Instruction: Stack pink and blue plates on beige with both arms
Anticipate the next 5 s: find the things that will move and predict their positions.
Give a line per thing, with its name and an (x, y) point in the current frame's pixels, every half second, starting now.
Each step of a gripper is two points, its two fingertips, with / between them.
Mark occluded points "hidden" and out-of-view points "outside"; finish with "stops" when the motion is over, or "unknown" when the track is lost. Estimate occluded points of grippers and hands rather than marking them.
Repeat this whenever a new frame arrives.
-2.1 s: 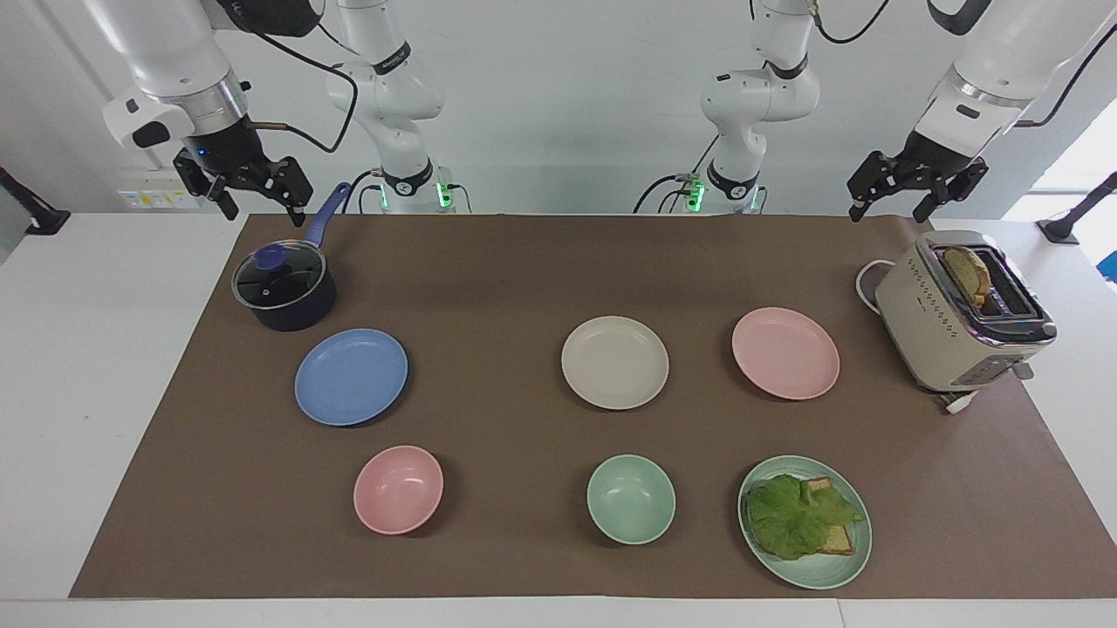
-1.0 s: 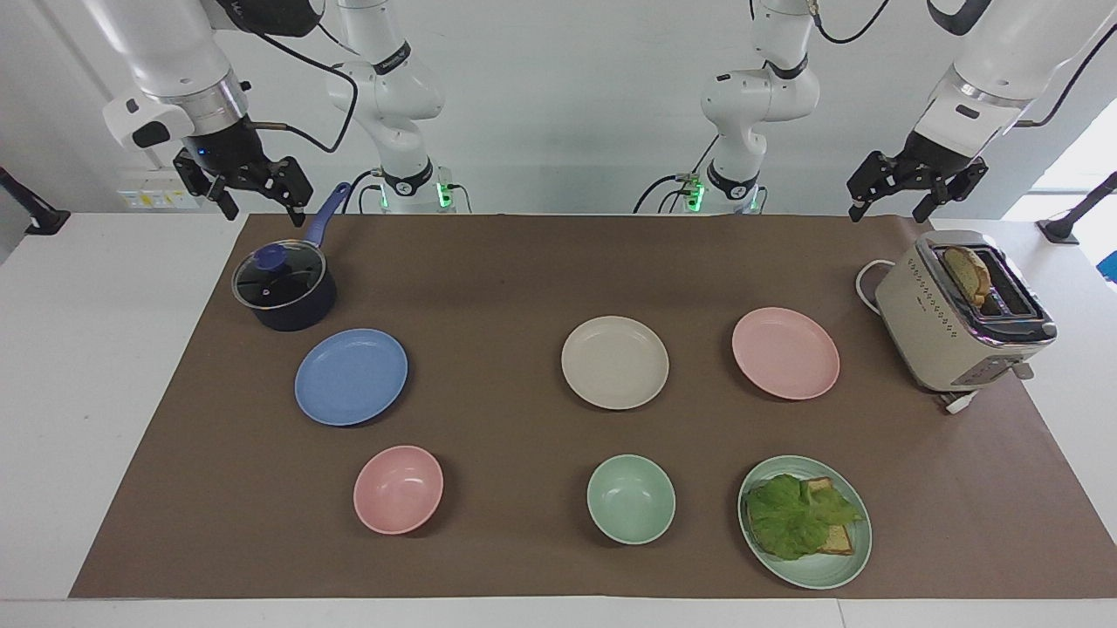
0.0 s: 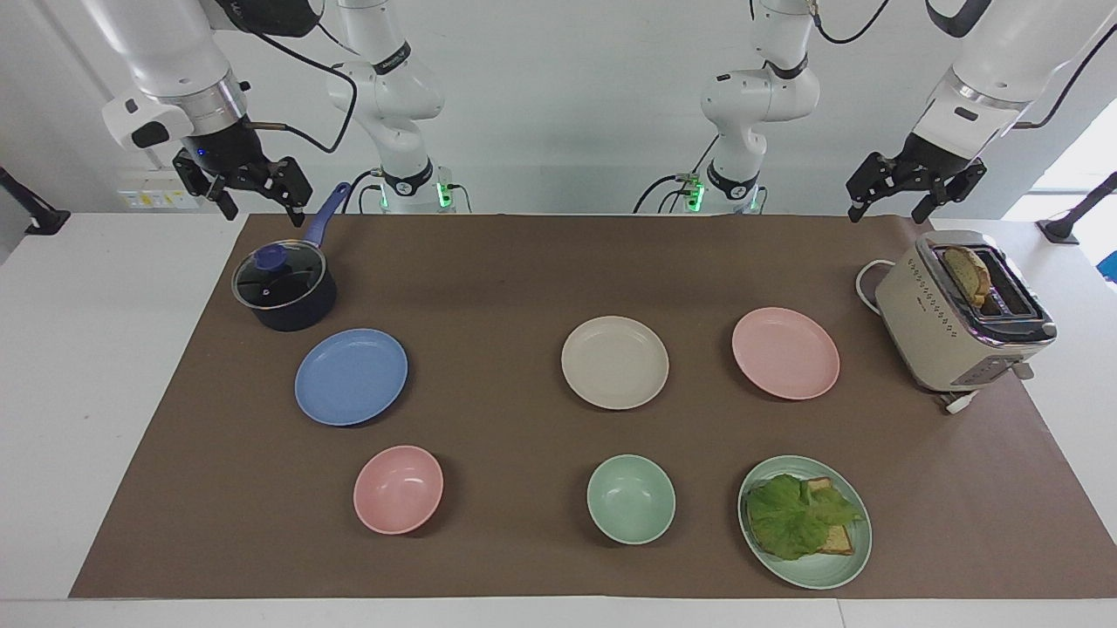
pink plate: (785, 352) (785, 352) (785, 352) (785, 352) (785, 352) (785, 352) (786, 352) (788, 355) (794, 370) (798, 351) (717, 343)
robot's left gripper: (857, 217)/(916, 218) (851, 227)/(909, 227) (843, 245)/(899, 245) (846, 283)/(897, 280) (843, 322)/(888, 317) (827, 346)/(869, 341) (819, 361)/(857, 357) (832, 364)/(840, 363) (845, 364)/(848, 364) (853, 346)/(856, 346) (771, 338)/(774, 338)

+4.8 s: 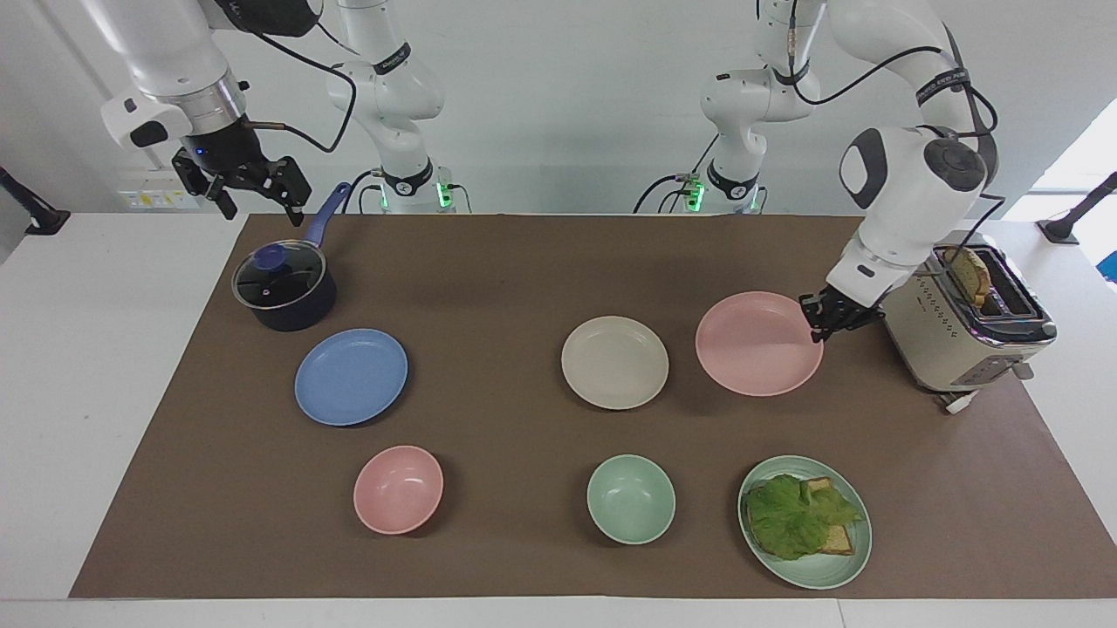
pink plate: (759, 344) (661, 342) (629, 350) (623, 352) (619, 351) (616, 351) (615, 358) stops
robot's left gripper: (816, 338)/(819, 338) (716, 345)/(718, 346) (678, 355)/(680, 356) (675, 357)/(678, 358) (668, 354)/(671, 355) (664, 352)/(669, 354) (646, 346)/(688, 355) (707, 349)/(757, 354) (791, 328)/(842, 326) (839, 270)/(894, 267) (859, 228)/(915, 228)

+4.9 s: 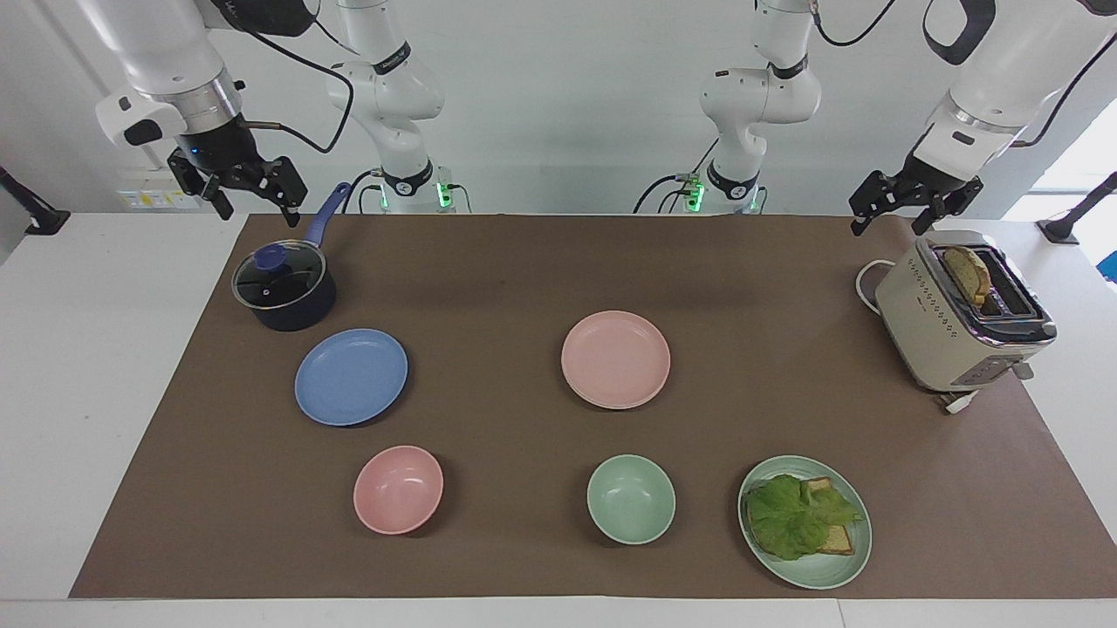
blue plate: (351, 377) (351, 377) (351, 377) (351, 377) (351, 377) (351, 377) (351, 377) (351, 377) (357, 374) (385, 353) (464, 341)
robot's right gripper: (230, 215)/(292, 222) (226, 217)/(288, 225) (226, 218)/(288, 225) (234, 262)/(293, 269) (259, 329)/(311, 335) (283, 356)/(331, 361) (273, 367)/(318, 369) (295, 373)/(306, 373) (302, 363)/(305, 363) (345, 342)/(347, 341) (458, 331)/(460, 331)

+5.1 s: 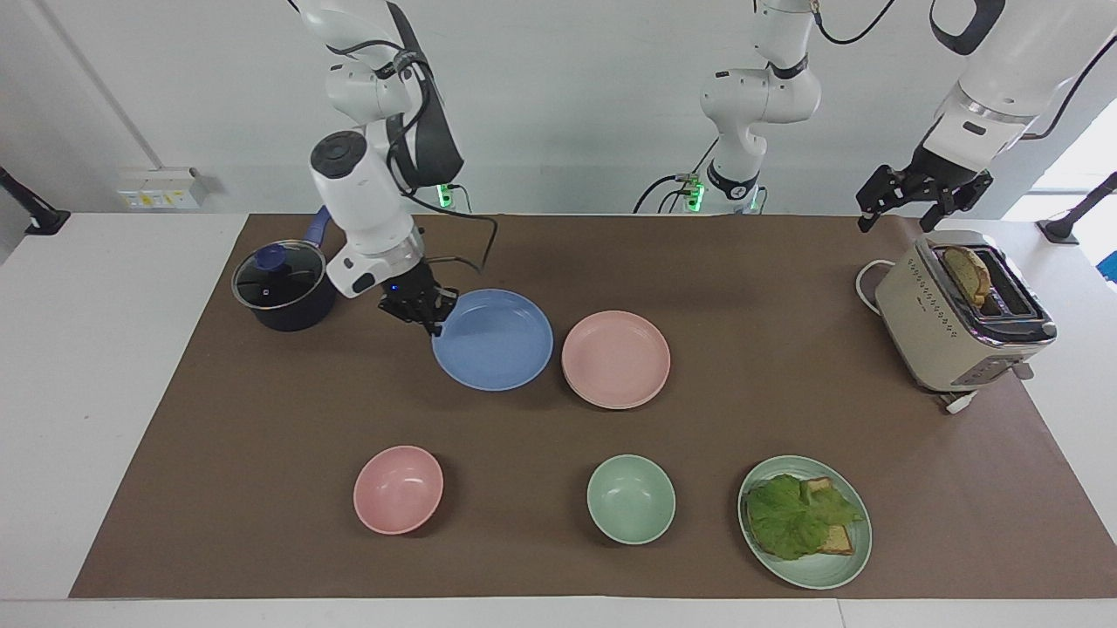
blue plate: (492, 338) (597, 354) (624, 360) (624, 360) (617, 353) stops
robot's right gripper: (485, 330)/(487, 330) (539, 343)/(541, 343) (570, 349)/(572, 350) (570, 348)/(572, 348) (565, 341)/(566, 341) (554, 339)/(576, 342) (477, 332)/(521, 341) (345, 289)/(396, 302) (270, 217)/(327, 232) (269, 218)/(328, 231) (276, 214)/(335, 226)

